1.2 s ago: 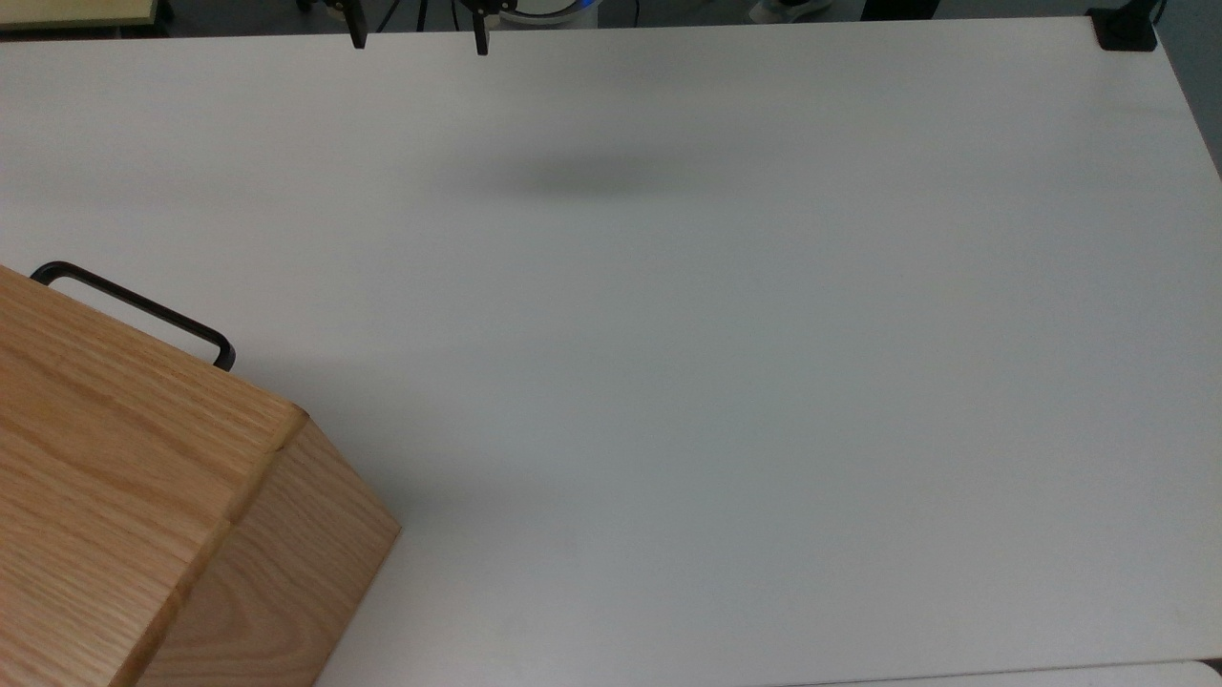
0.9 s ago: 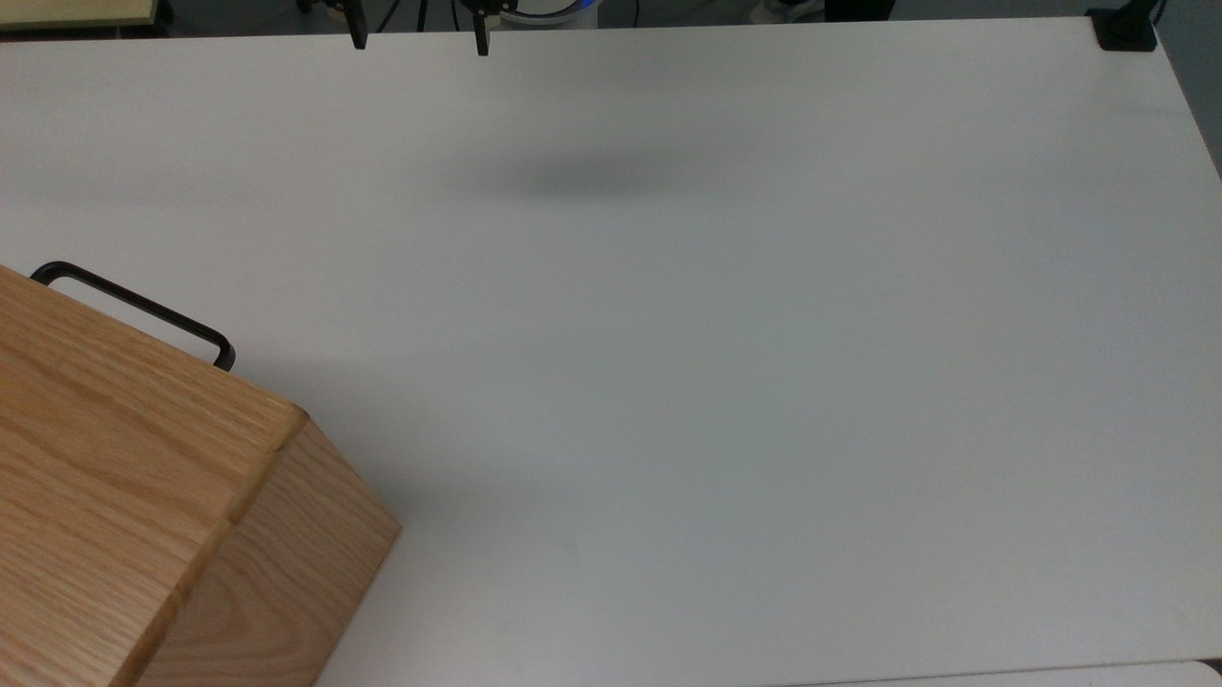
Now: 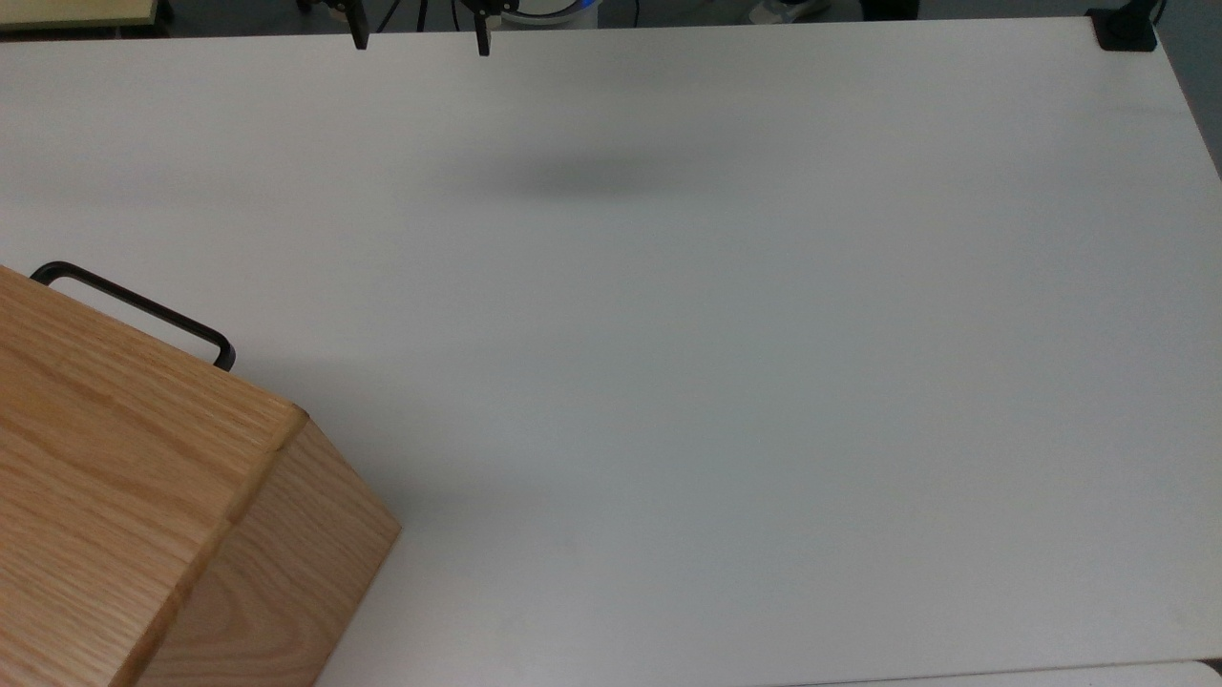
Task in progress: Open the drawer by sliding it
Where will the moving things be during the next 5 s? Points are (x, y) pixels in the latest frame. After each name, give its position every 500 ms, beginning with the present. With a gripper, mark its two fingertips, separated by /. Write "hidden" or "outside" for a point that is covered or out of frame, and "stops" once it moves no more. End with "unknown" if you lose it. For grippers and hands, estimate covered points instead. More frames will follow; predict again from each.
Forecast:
wooden drawer with black handle: (67, 458) (67, 458) (67, 458) (67, 458) (67, 458) (67, 458) (67, 458) (67, 458) (67, 458) (84, 436) (137, 368)
gripper: (368, 47)/(479, 51) (371, 50)/(481, 54) (383, 51)/(476, 84) (343, 80)/(352, 141) (258, 176)/(230, 216) (178, 238)/(145, 259) (169, 280)/(135, 303) (172, 306)/(143, 329) (159, 315)/(147, 325) (167, 304)/(155, 314) (234, 226)/(226, 239)

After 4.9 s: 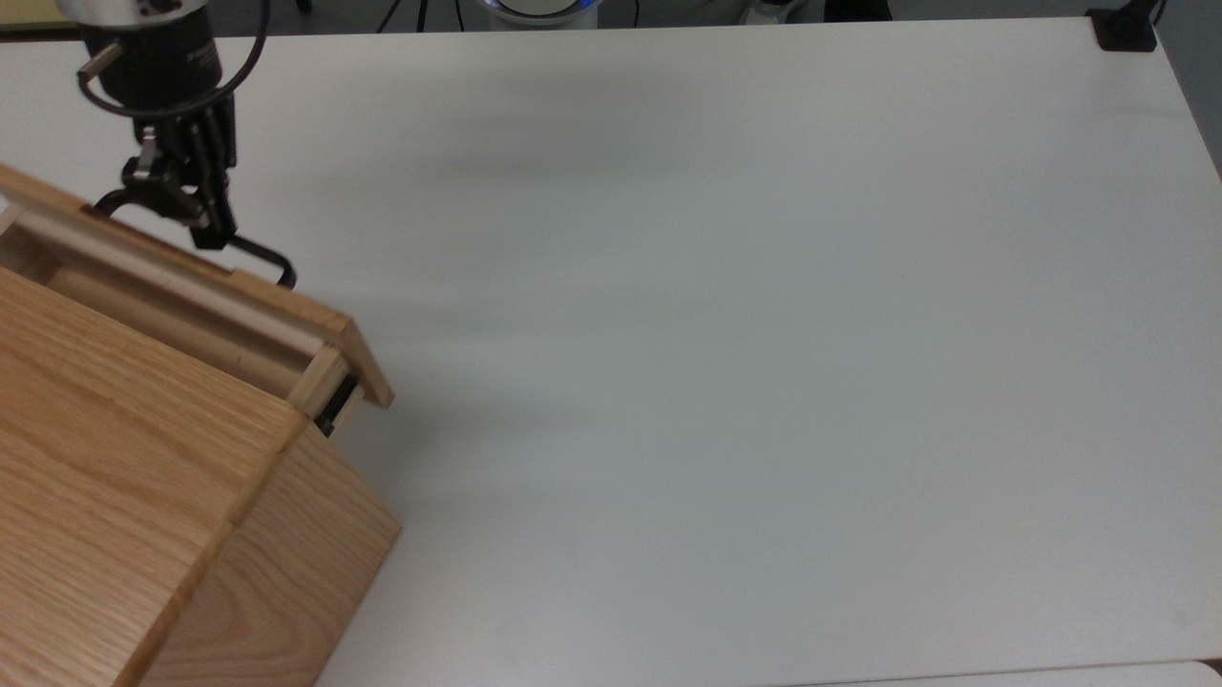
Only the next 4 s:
wooden drawer with black handle: (128, 380) (177, 315) (219, 270) (253, 248) (261, 240) stops
gripper: (221, 240)/(213, 252) (274, 180)/(268, 194) (322, 133)/(319, 148) (358, 97)/(353, 131) (403, 56)/(406, 137) (393, 7)/(395, 84) outside outside (323, 36)/(430, 55)

